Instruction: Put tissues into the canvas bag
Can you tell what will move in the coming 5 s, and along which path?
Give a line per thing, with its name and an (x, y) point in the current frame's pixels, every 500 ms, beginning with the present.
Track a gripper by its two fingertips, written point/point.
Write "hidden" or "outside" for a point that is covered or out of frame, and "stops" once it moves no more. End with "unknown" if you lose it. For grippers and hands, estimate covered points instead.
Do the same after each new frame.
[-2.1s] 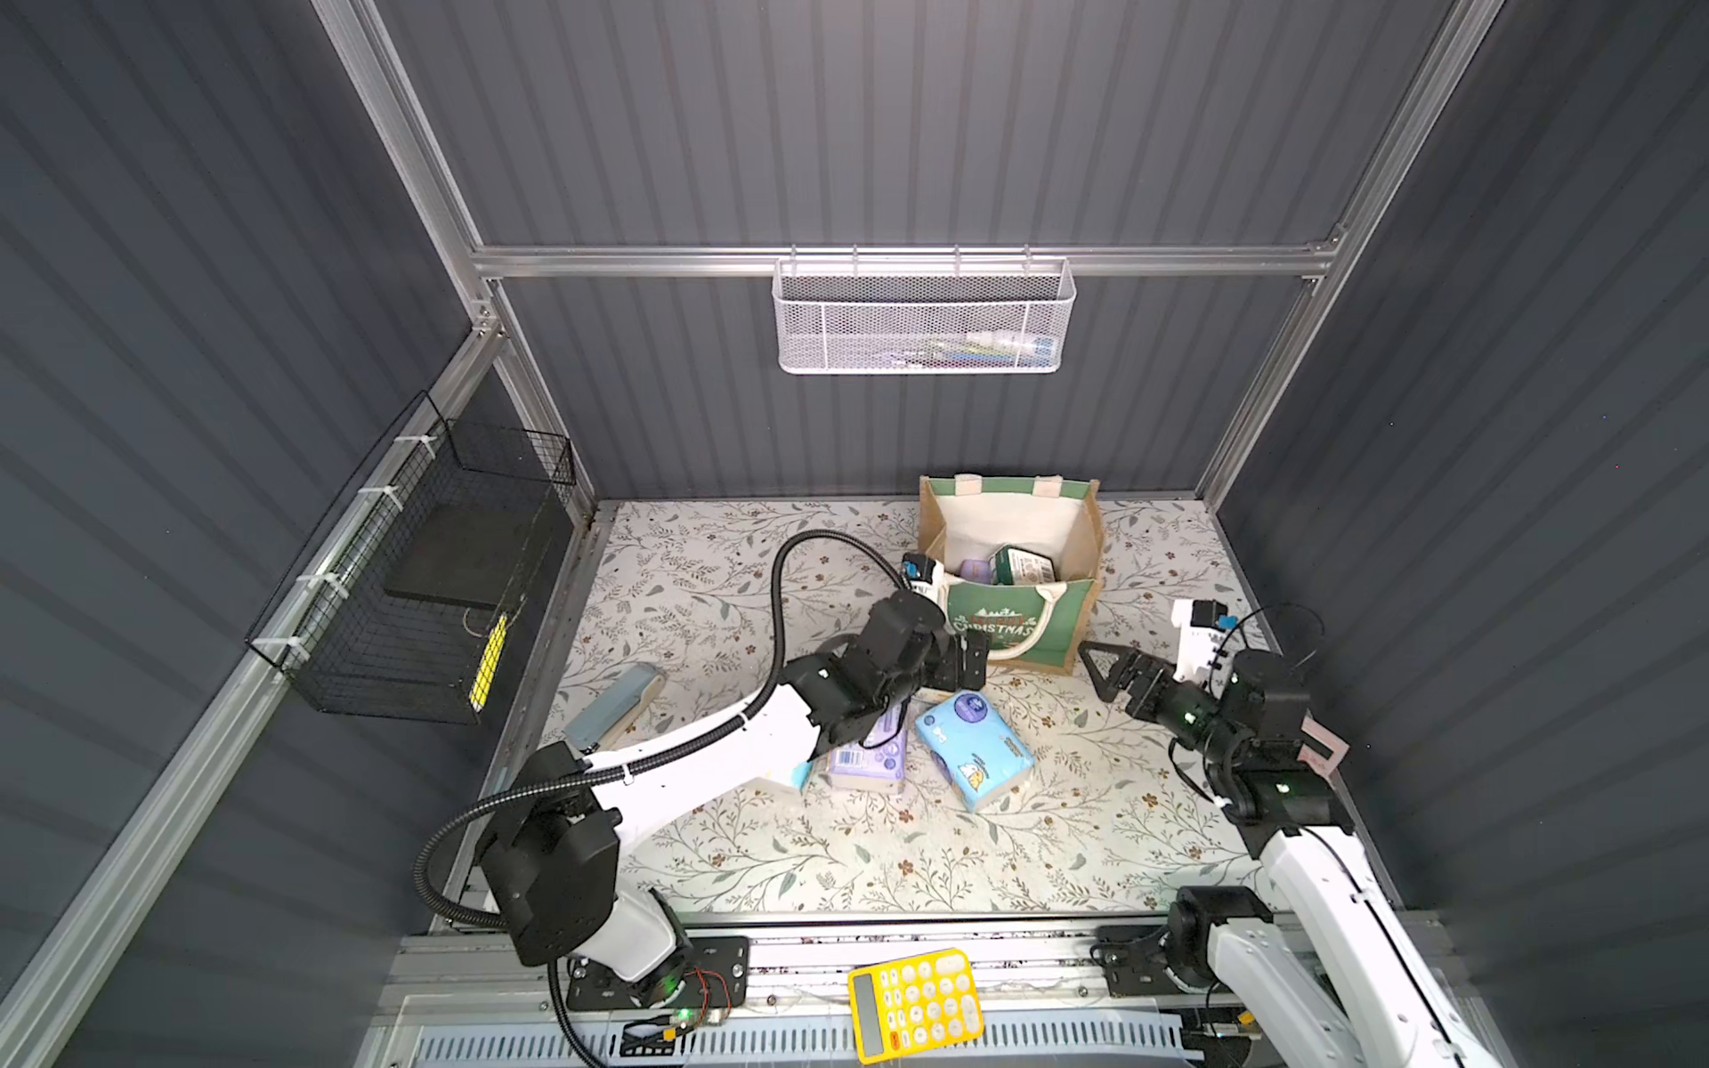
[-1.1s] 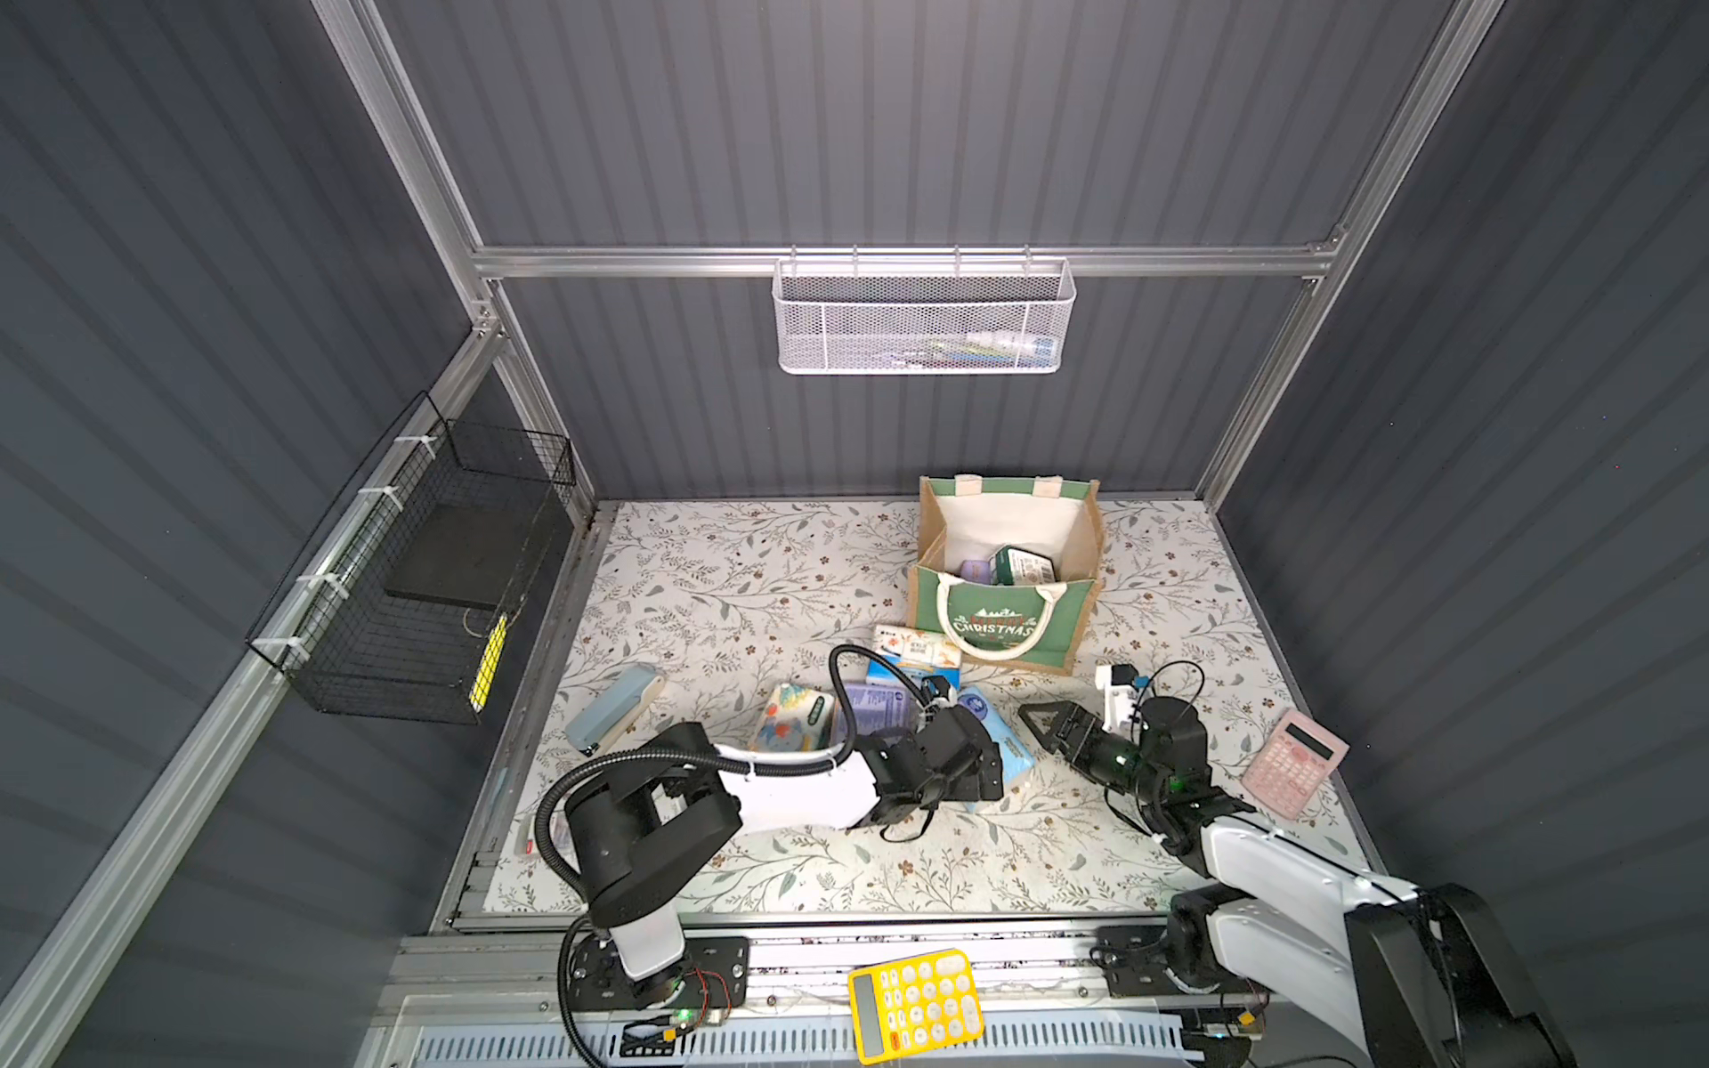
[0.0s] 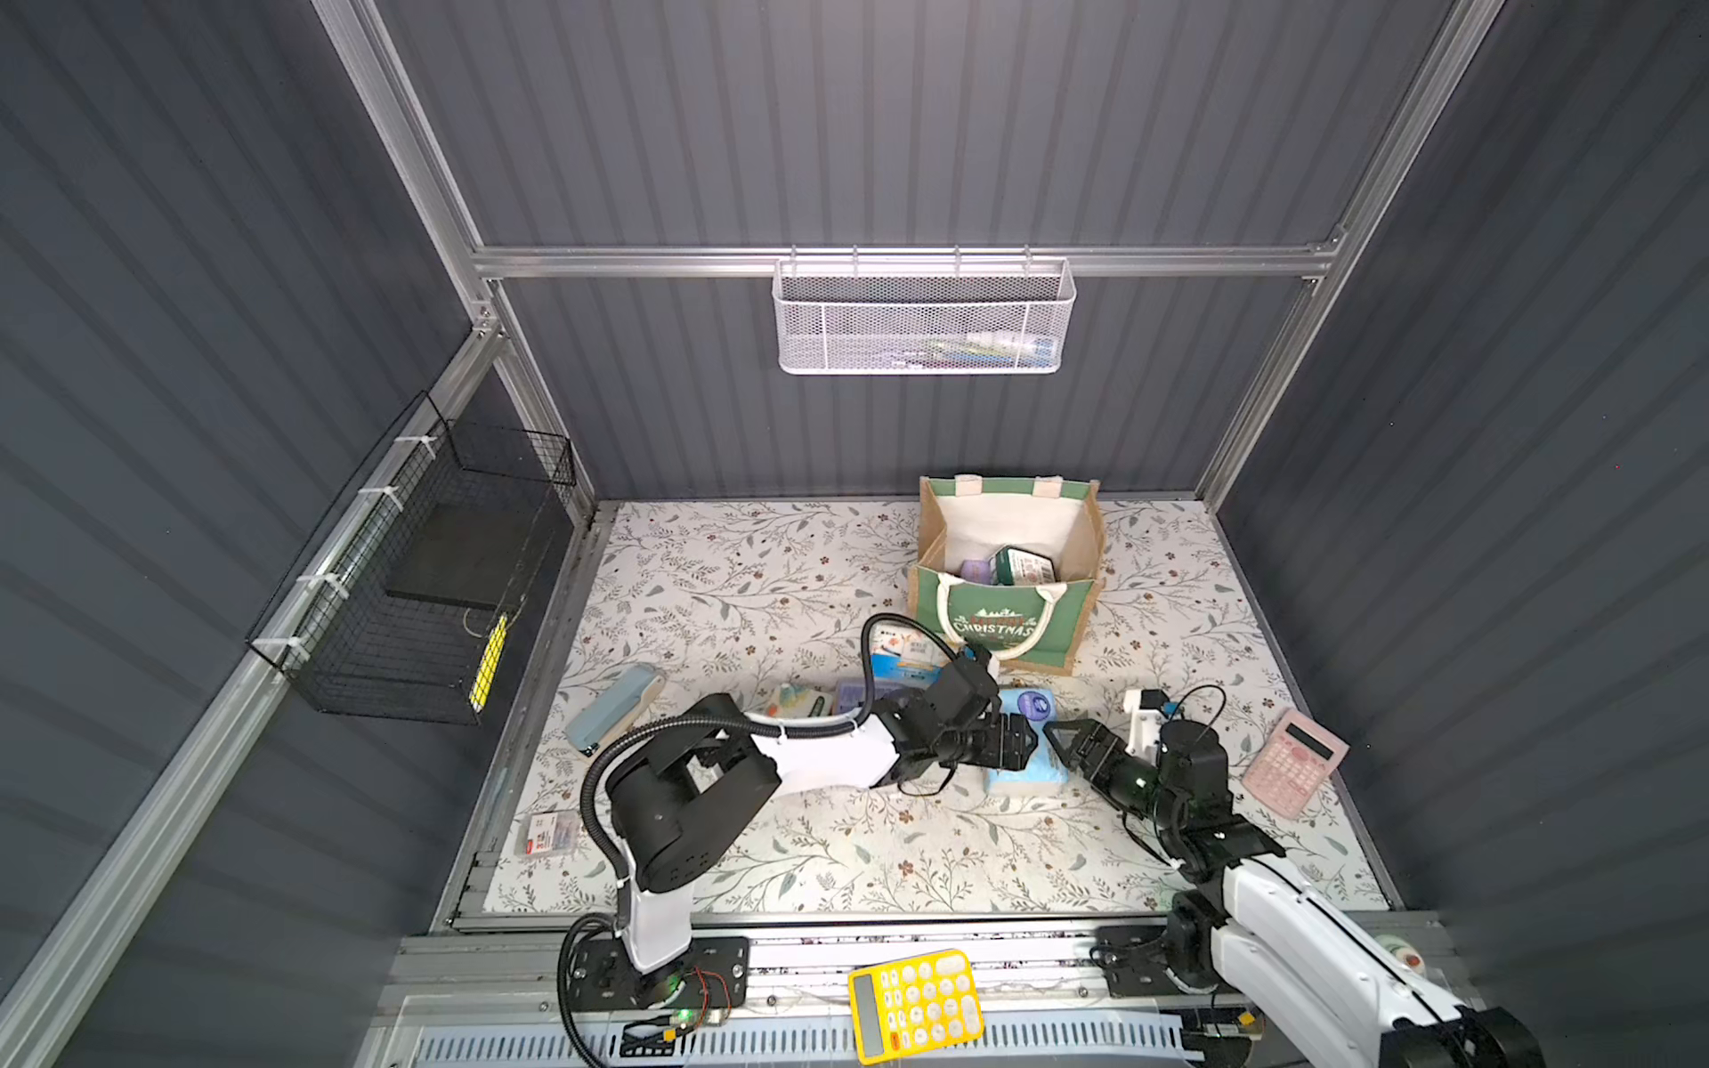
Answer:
light blue tissue pack: (1025, 742) (1024, 742) (1023, 742) (1021, 741) (1018, 740) (1015, 738) (1011, 736) (1008, 733) (1018, 724) (1053, 703) (1103, 674)
robot's left gripper: (984, 736)/(1036, 742) (977, 736)/(1017, 738) (976, 734)/(1010, 735) (970, 736)/(1002, 736) (971, 737)/(1000, 737) (969, 737)/(997, 737) (967, 735)/(995, 735) (962, 735)/(993, 735) (948, 730)/(994, 730) (922, 704)/(981, 707) (881, 686)/(946, 689)
robot's right gripper: (1046, 725)/(1074, 749) (1040, 731)/(1067, 755) (1035, 726)/(1055, 745) (1033, 729)/(1050, 748) (1032, 727)/(1049, 747) (1030, 729)/(1044, 746) (1025, 729)/(1037, 743) (1027, 731)/(1035, 740) (1037, 721)/(1043, 727) (1077, 714)/(1081, 721) (1132, 685)/(1134, 693)

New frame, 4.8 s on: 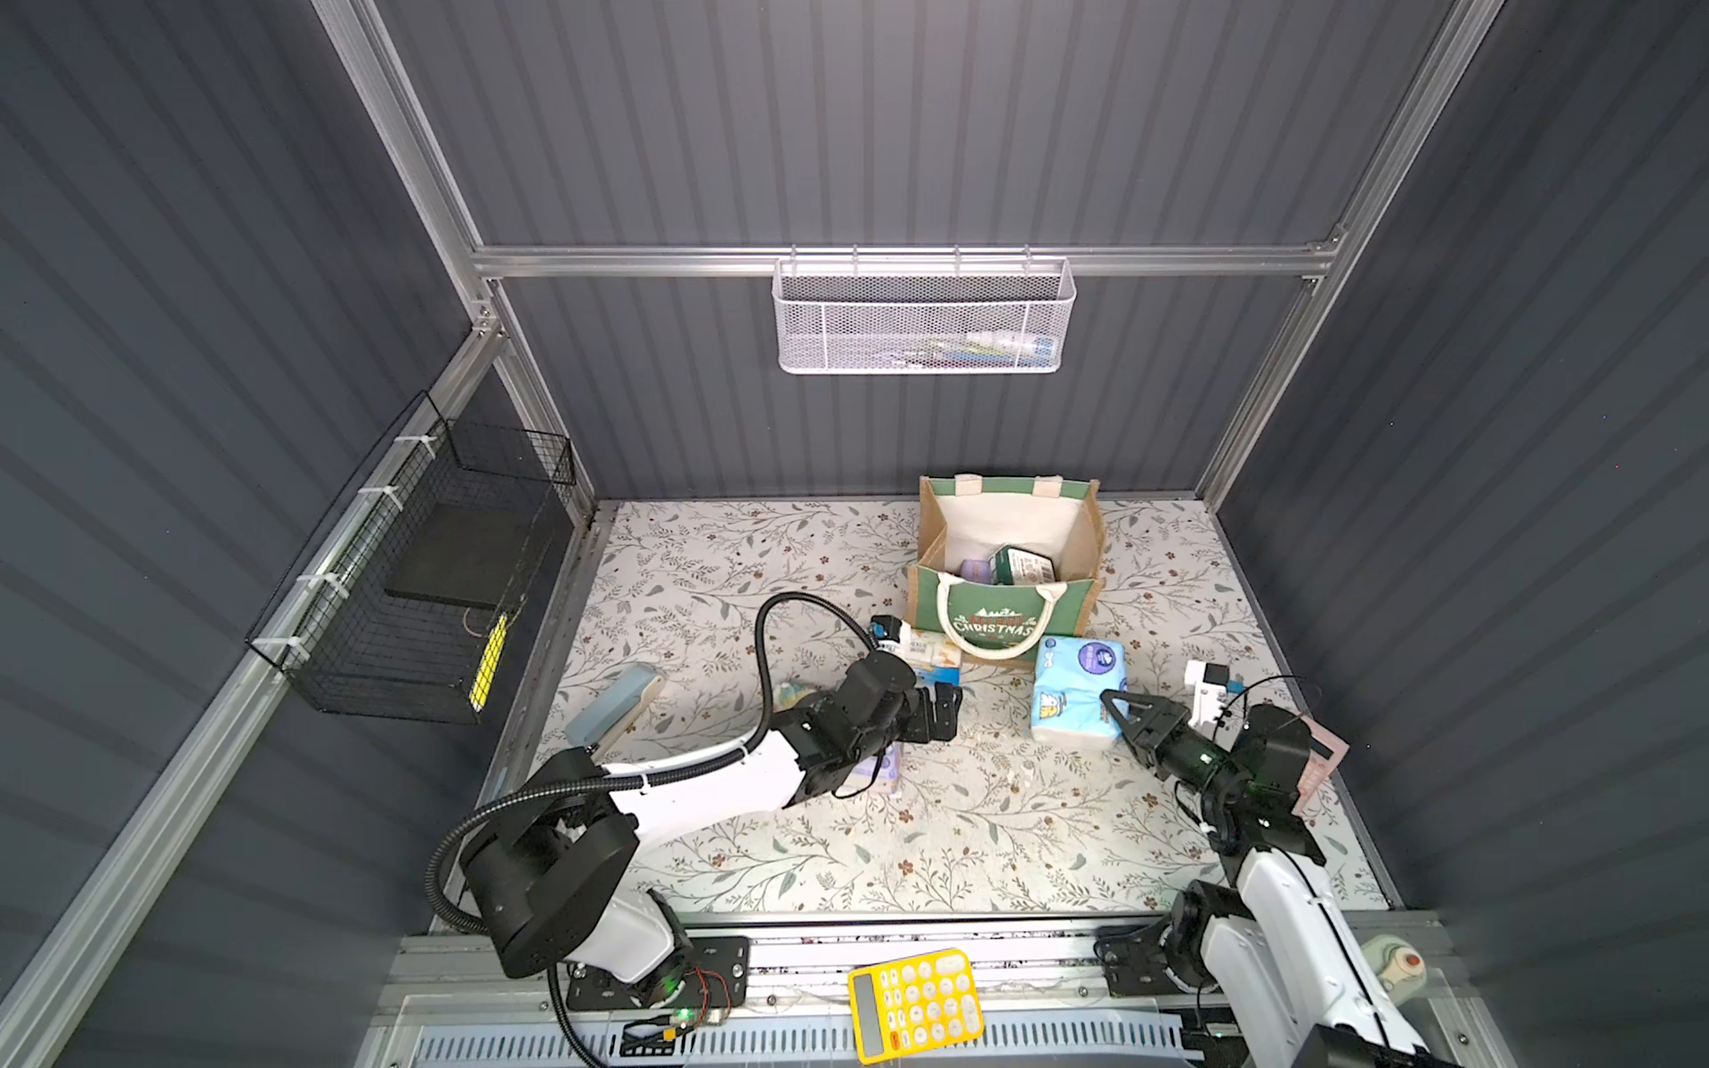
light blue tissue pack: (1079, 689) (1139, 651) (1155, 611) (1110, 552) (1052, 489) (999, 518) (983, 534) (971, 544) (967, 554) stops
robot's left gripper: (897, 691)/(961, 695) (862, 678)/(928, 679) (840, 679)/(903, 675) (838, 689)/(901, 686) (814, 691)/(877, 685) (803, 694)/(865, 686) (794, 693)/(856, 684) (784, 695)/(847, 685) (759, 695)/(824, 682) (776, 711)/(840, 702) (810, 719)/(868, 717)
robot's right gripper: (1104, 696)/(1107, 704) (1170, 666)/(1171, 673) (1188, 635)/(1187, 642) (1147, 548)/(1148, 556) (1080, 490)/(1085, 498) (1025, 509)/(1031, 517) (1004, 528)/(1011, 536) (989, 539)/(998, 547) (979, 551)/(992, 562) (996, 508)/(1026, 530) (1023, 512)/(1060, 524)

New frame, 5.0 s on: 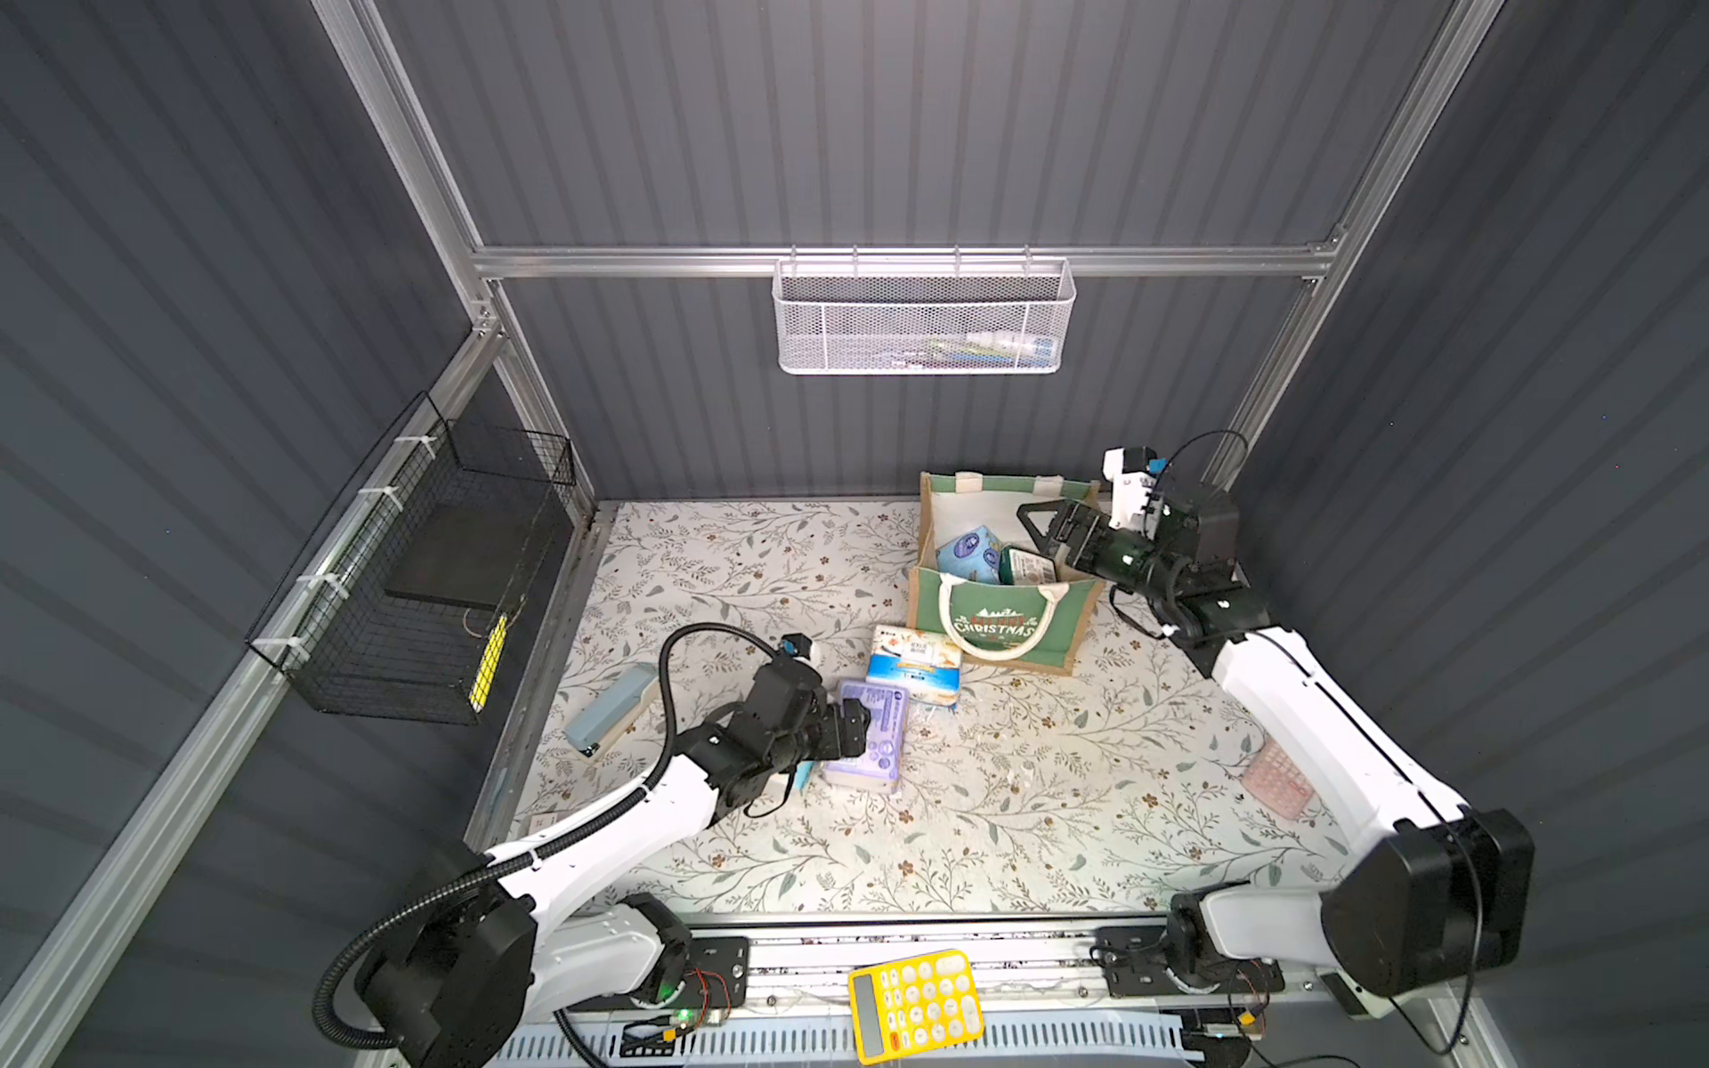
purple tissue pack: (868, 734) (868, 734) (875, 735) (903, 740) (945, 749) (953, 755) (964, 756) stops
robot's left gripper: (810, 719)/(868, 717) (825, 729)/(884, 730) (836, 740)/(893, 742) (863, 743)/(916, 744) (908, 768)/(960, 770) (897, 740)/(952, 737) (930, 730)/(977, 728) (920, 737)/(968, 736) (913, 742)/(960, 744) (925, 756)/(967, 759) (946, 756)/(980, 755)
robot's right gripper: (1023, 512)/(1060, 524) (1082, 568)/(1131, 570) (1110, 620)/(1159, 628) (1097, 674)/(1134, 690) (1067, 722)/(1089, 741) (996, 737)/(1020, 750) (989, 719)/(1007, 727) (991, 739)/(1012, 749) (994, 744)/(1010, 752) stops

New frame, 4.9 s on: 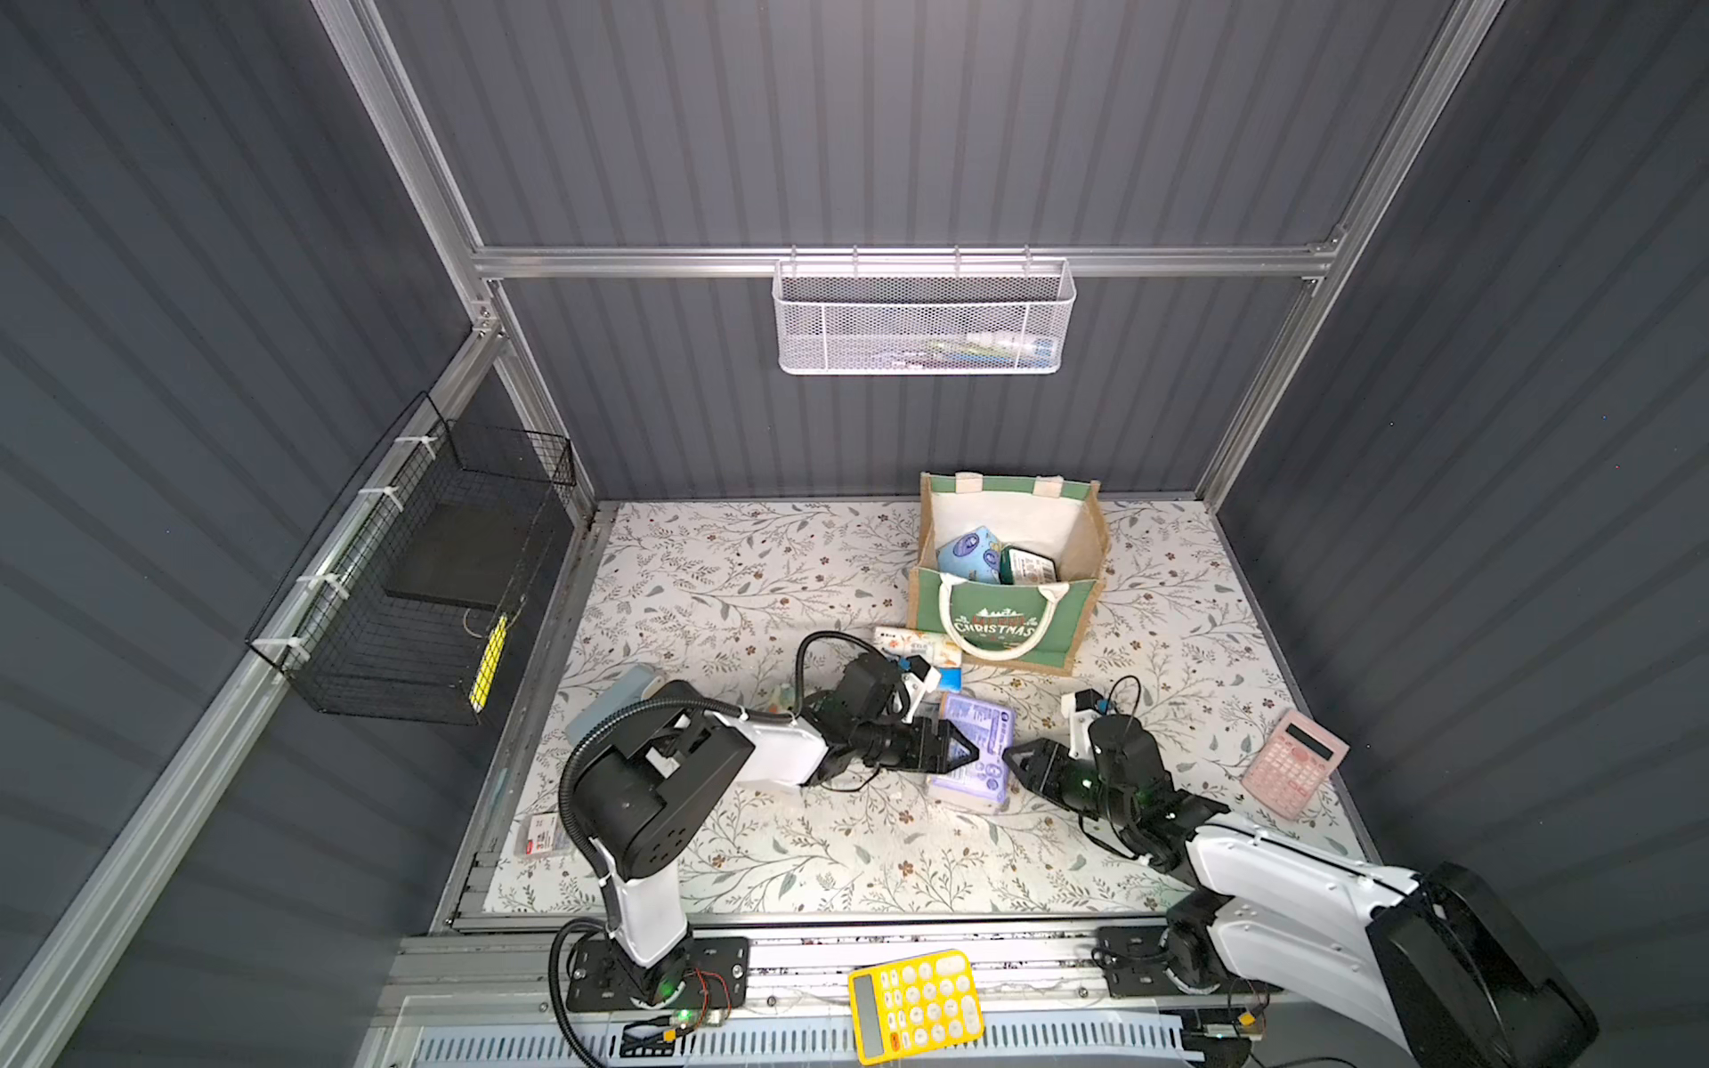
purple tissue pack: (972, 753) (977, 751) (982, 748) (987, 737) (988, 703) (1000, 654) (1019, 592) (1033, 537) (1033, 518) (1031, 535) (1046, 554)
robot's left gripper: (941, 756)/(978, 757) (954, 758)/(981, 755) (963, 751)/(981, 747) (968, 744)/(984, 743) (964, 708)/(982, 709) (974, 662)/(994, 666) (1003, 592)/(1024, 596) (1009, 533)/(1030, 535) (1012, 521)/(1031, 519) (1016, 542)/(1035, 537) (1026, 566)/(1050, 559)
robot's right gripper: (1002, 750)/(1017, 757) (1002, 749)/(1018, 757) (1004, 737)/(1031, 749) (1021, 724)/(1059, 732) (1013, 722)/(1049, 716) (1022, 695)/(1058, 678) (1042, 653)/(1089, 634) (1079, 600)/(1129, 595) (1083, 586)/(1132, 582) (1087, 590)/(1134, 590) (1086, 598)/(1131, 601)

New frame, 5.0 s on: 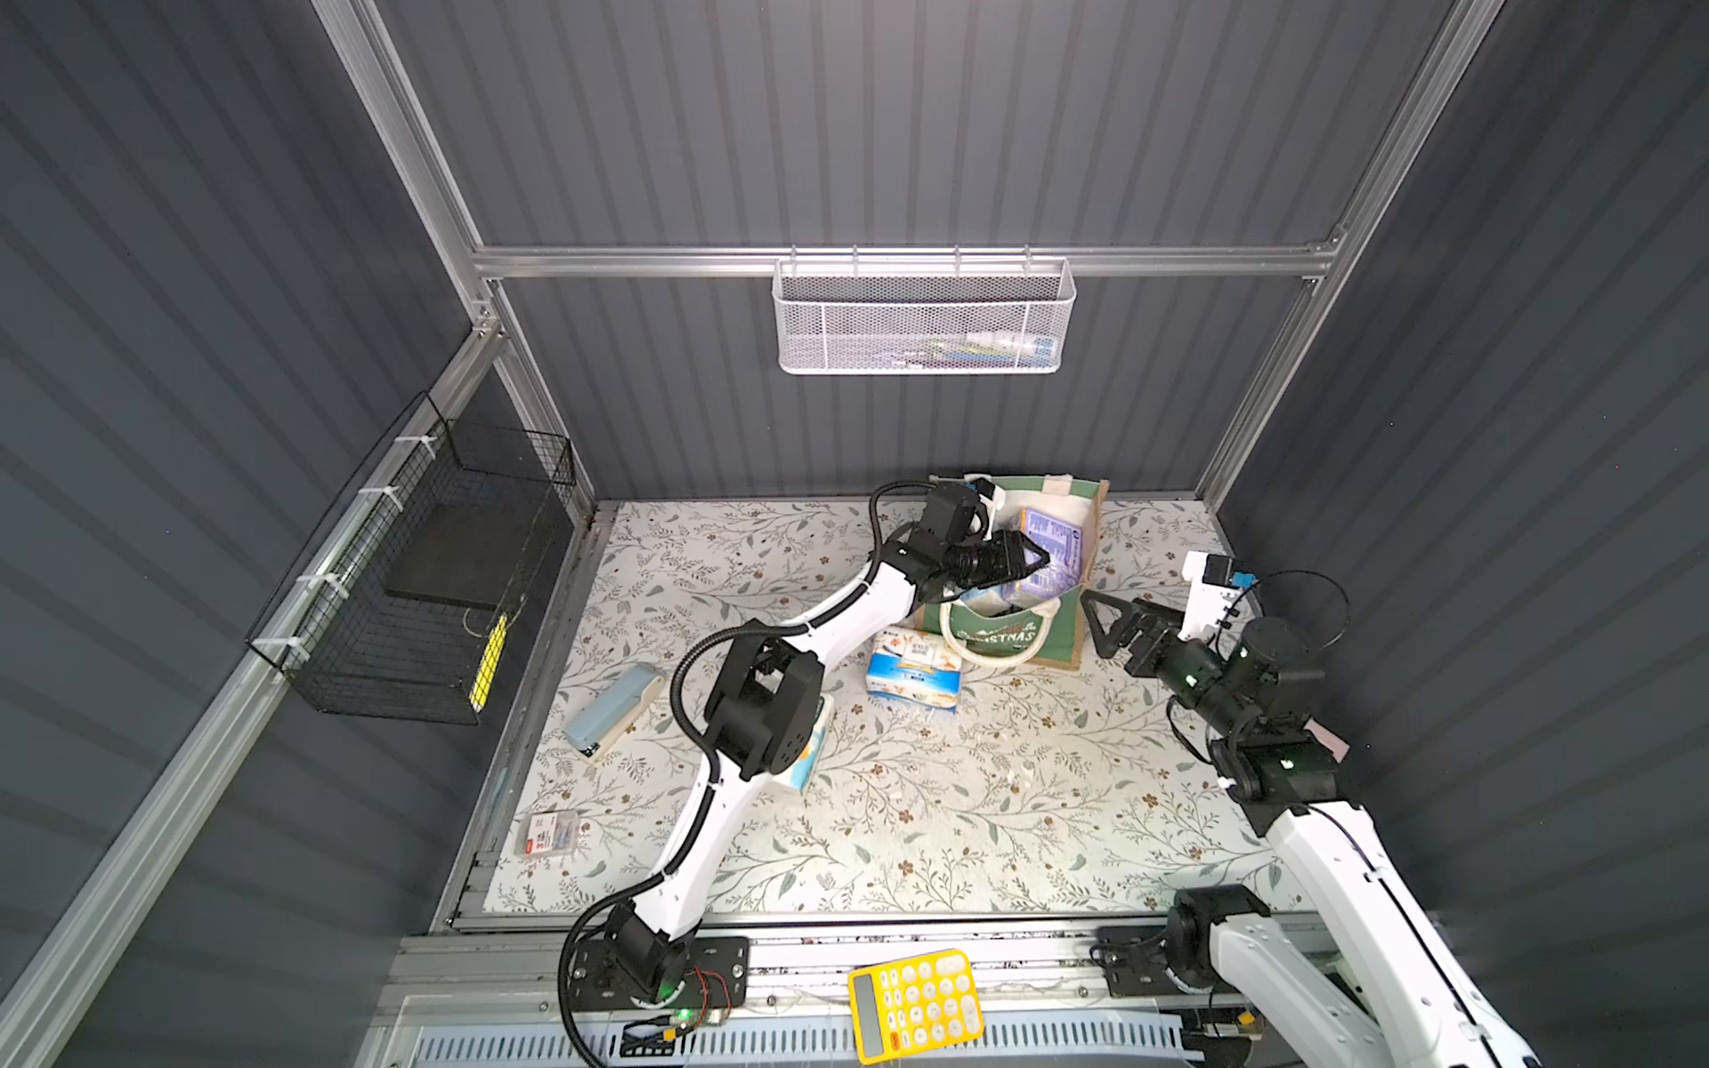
white, blue and orange tissue pack: (913, 670) (913, 670) (913, 670) (913, 670) (913, 670) (913, 670) (924, 676) (951, 688) (969, 694) stops
robot's left gripper: (1025, 566)/(1050, 559) (1013, 563)/(1048, 555) (997, 542)/(1043, 537) (982, 506)/(1046, 512) (868, 573)/(934, 574) (853, 633)/(911, 629) (883, 644)/(933, 644) (911, 662)/(948, 660) (922, 681)/(960, 678) stops
robot's right gripper: (1086, 598)/(1131, 602) (1094, 600)/(1138, 605) (1099, 607)/(1144, 611) (1099, 622)/(1143, 624) (1084, 656)/(1121, 661) (1084, 664)/(1119, 671) (1081, 670)/(1116, 679) (1061, 700)/(1086, 716) (1029, 698)/(1055, 711) (1012, 695)/(1031, 708) (991, 699)/(1007, 710)

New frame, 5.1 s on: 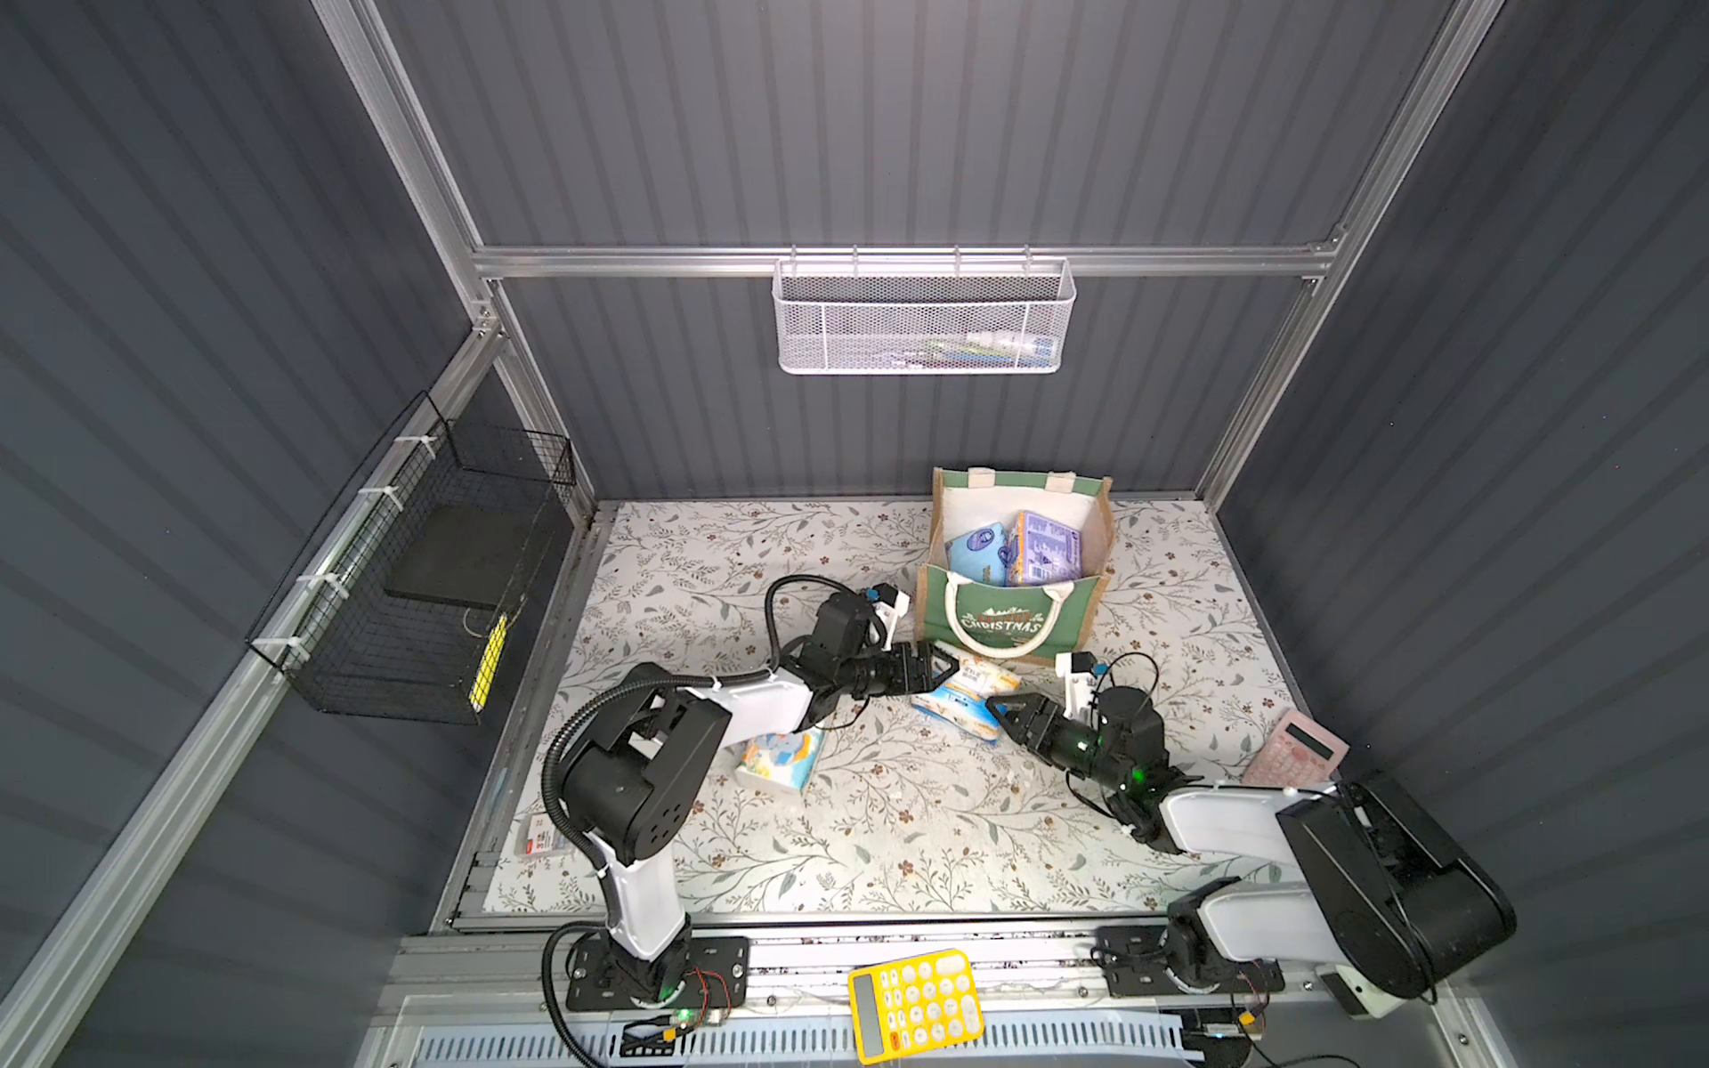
robot's left gripper: (921, 672)/(959, 667) (922, 667)/(960, 663) (920, 673)/(959, 669) (912, 689)/(957, 687) (907, 715)/(954, 706) (922, 714)/(968, 703) (935, 704)/(980, 697) (923, 715)/(966, 716) (915, 719)/(950, 720) stops
robot's right gripper: (987, 700)/(1003, 711) (952, 729)/(969, 737) (966, 723)/(989, 726) (1005, 699)/(1040, 706) (982, 693)/(1011, 695) (973, 719)/(991, 722) (984, 722)/(1008, 729) (992, 721)/(1020, 734) (980, 720)/(1004, 736) (972, 720)/(989, 738) (964, 715)/(978, 732)

